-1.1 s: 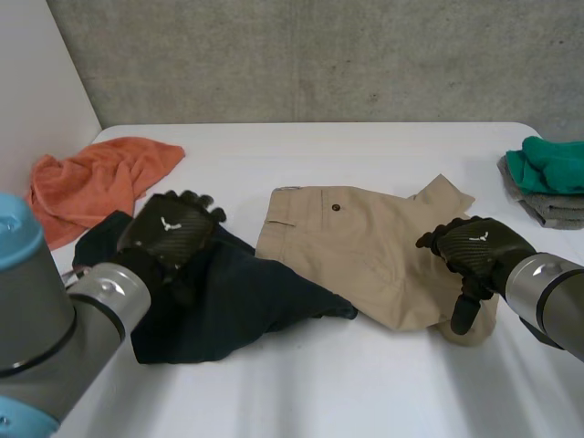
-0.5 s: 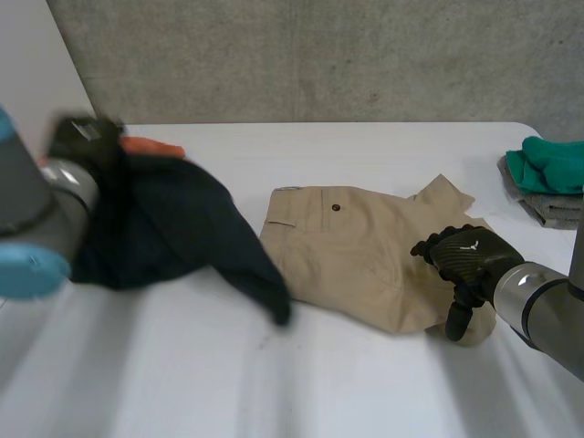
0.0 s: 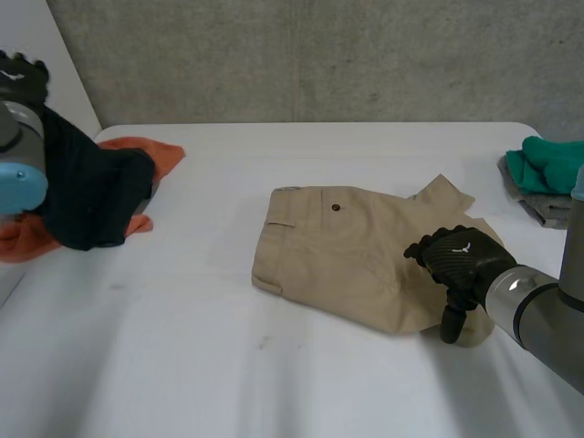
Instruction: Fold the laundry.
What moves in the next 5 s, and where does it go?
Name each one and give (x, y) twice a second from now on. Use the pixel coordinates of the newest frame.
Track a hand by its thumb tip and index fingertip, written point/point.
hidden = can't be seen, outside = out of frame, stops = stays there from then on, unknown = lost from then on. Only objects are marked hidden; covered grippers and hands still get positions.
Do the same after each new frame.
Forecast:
khaki shorts: (370, 255) (363, 245) (357, 236) (332, 226) (304, 222) (309, 234) (312, 228) (296, 139) (317, 165) (307, 64) (333, 211)
dark green garment: (84, 183) (82, 193) (81, 204) stops
left gloved robot hand: (38, 114)/(45, 80) (124, 133)/(131, 98) (209, 152)/(218, 116) (310, 189)/(330, 144) (366, 233)/(399, 175) (223, 254)/(248, 196) (228, 258)/(240, 228) (176, 80)/(185, 54) (180, 100)/(193, 70) outside (219, 263)/(236, 213)
right gloved robot hand: (448, 339)/(406, 255) (464, 340)/(422, 256) (479, 340)/(438, 257) (491, 337)/(451, 253) (486, 325)/(444, 243) (431, 290)/(373, 222) (411, 254)/(382, 224) (480, 136)/(461, 100) (473, 114)/(458, 80) (459, 77)/(447, 50) (441, 275)/(413, 228)

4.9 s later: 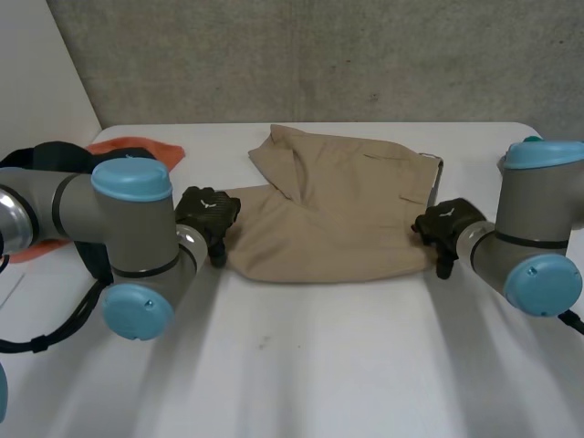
khaki shorts: (333, 211) (333, 210) (333, 209) (333, 209) (333, 209) (334, 215) (337, 260) (336, 298) (335, 303) (330, 300) (328, 301)
left gloved robot hand: (219, 264)/(235, 212) (220, 260)/(237, 216) (222, 257)/(239, 220) (221, 255)/(240, 223) (215, 255)/(234, 223) (206, 261)/(226, 228) (225, 263)/(251, 230) (260, 248)/(287, 218) (256, 259)/(289, 226) (221, 254)/(247, 222) (190, 258)/(222, 190)
right gloved robot hand: (443, 276)/(414, 228) (435, 272)/(408, 228) (428, 268)/(402, 227) (423, 266)/(398, 228) (429, 270)/(403, 232) (439, 280)/(411, 242) (460, 324)/(423, 285) (474, 357)/(428, 315) (476, 365)/(428, 321) (473, 364)/(425, 321) (465, 357)/(421, 313)

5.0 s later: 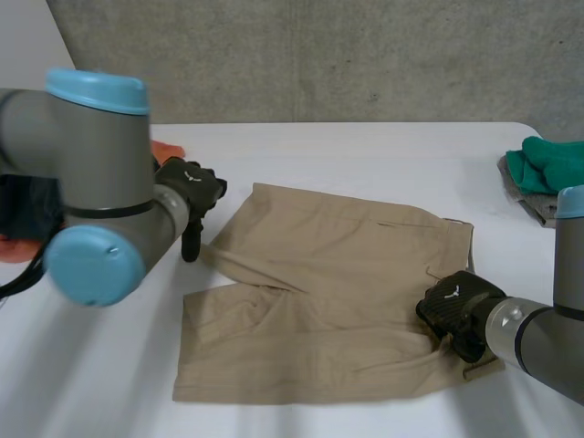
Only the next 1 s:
khaki shorts: (328, 301) (328, 301) (339, 318)
left gloved robot hand: (190, 258)/(222, 190) (196, 390)/(234, 337) (195, 400)/(240, 348)
right gloved robot hand: (465, 357)/(421, 313) (471, 341)/(431, 294) (501, 383)/(444, 339)

